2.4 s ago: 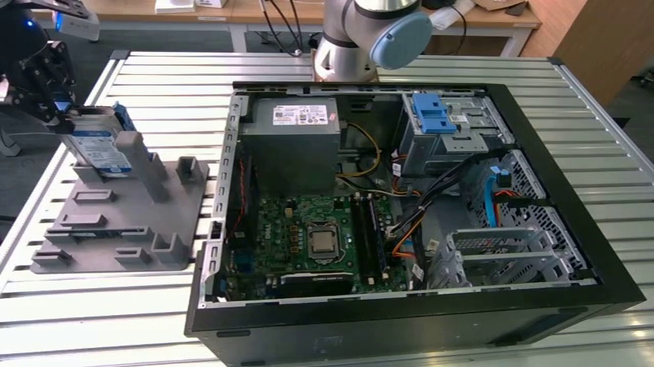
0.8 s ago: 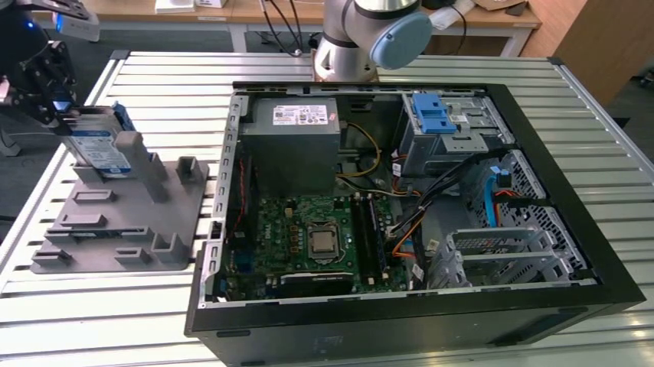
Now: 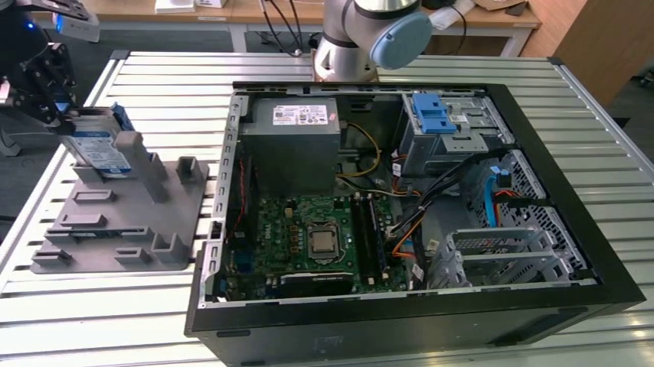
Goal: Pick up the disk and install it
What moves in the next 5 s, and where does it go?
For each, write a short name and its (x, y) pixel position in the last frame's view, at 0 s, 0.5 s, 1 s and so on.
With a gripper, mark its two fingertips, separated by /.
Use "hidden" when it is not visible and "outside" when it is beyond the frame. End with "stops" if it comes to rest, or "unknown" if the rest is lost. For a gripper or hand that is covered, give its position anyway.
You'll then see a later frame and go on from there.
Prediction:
hard disk in blue caddy: (102, 142) (102, 142) (102, 141) (99, 138) (97, 134) (94, 131) (92, 128) (90, 124) (87, 120) (84, 115) (81, 110)
gripper: (76, 121)/(67, 136) (76, 122)/(68, 135) (75, 122)/(68, 135) (73, 119)/(65, 131) (69, 114)/(61, 126) (67, 110)/(58, 123) (64, 106)/(55, 119) (61, 102)/(53, 115) (58, 97)/(49, 110) (54, 92)/(44, 105) (50, 86)/(40, 99)

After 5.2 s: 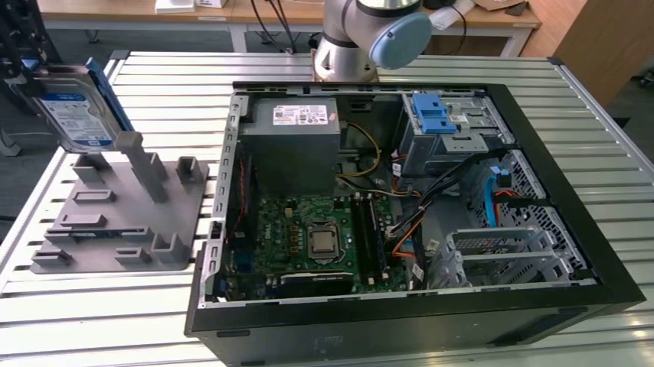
hard disk in blue caddy: (80, 108) (77, 104) (74, 100) (73, 96) (73, 96) (72, 95) (70, 92) (65, 86) (58, 74) (50, 60) (45, 50)
gripper: (48, 84)/(38, 97) (43, 78)/(33, 91) (38, 72)/(28, 85) (37, 70)/(26, 82) (36, 70)/(25, 82) (36, 70)/(25, 82) (34, 67)/(23, 79) (28, 58)/(16, 70) (20, 47)/(8, 59) (10, 32)/outside outside

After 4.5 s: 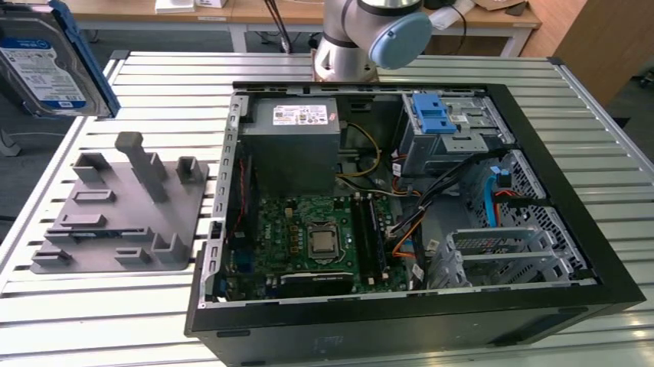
hard disk in blue caddy: (50, 60) (45, 50) (39, 40) (34, 30) (49, 30) (65, 31) (80, 32) (96, 32) (115, 33) (136, 33) (158, 33)
gripper: (10, 32)/outside outside outside outside outside outside outside/(23, 6) outside/(46, 6) outside/(69, 7) outside/(92, 7) outside/(114, 7)

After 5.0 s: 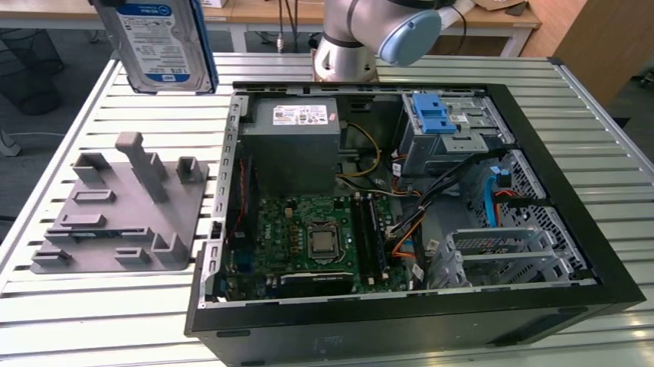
hard disk in blue caddy: (158, 33) (178, 33) (196, 33) (214, 33) (232, 34) (250, 34) (261, 36) (268, 39) (275, 42) (280, 45) (291, 49)
gripper: outside/(114, 7) outside/(136, 8) outside/(158, 8) outside/(180, 8) outside/(202, 9) outside/(223, 9) outside/(242, 9) (253, 0)/(251, 11) (255, 4)/(252, 16) (256, 9)/(253, 21) (262, 13)/(260, 24)

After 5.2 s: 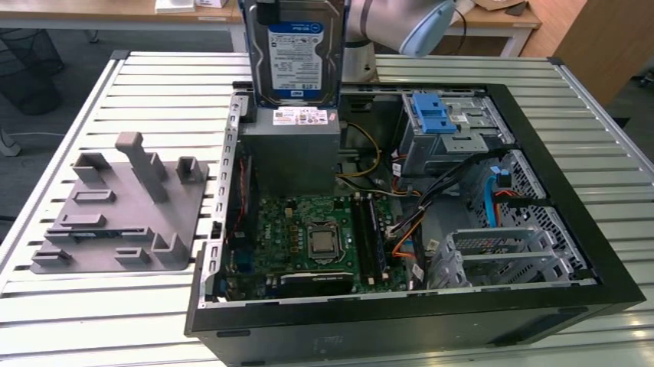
hard disk in blue caddy: (295, 51) (316, 52) (337, 52) (353, 53) (360, 55) (364, 59) (365, 63) (367, 67) (369, 72) (370, 77) (371, 80)
gripper: (270, 13)/(268, 25) (290, 14)/(289, 26) (311, 15)/(311, 26) (330, 15)/(330, 27) (338, 16)/(339, 28) (339, 20)/(340, 32) (340, 24)/(342, 37) (341, 28)/(343, 41) (343, 33)/(344, 46) (344, 38)/(345, 51) (344, 42)/(346, 56)

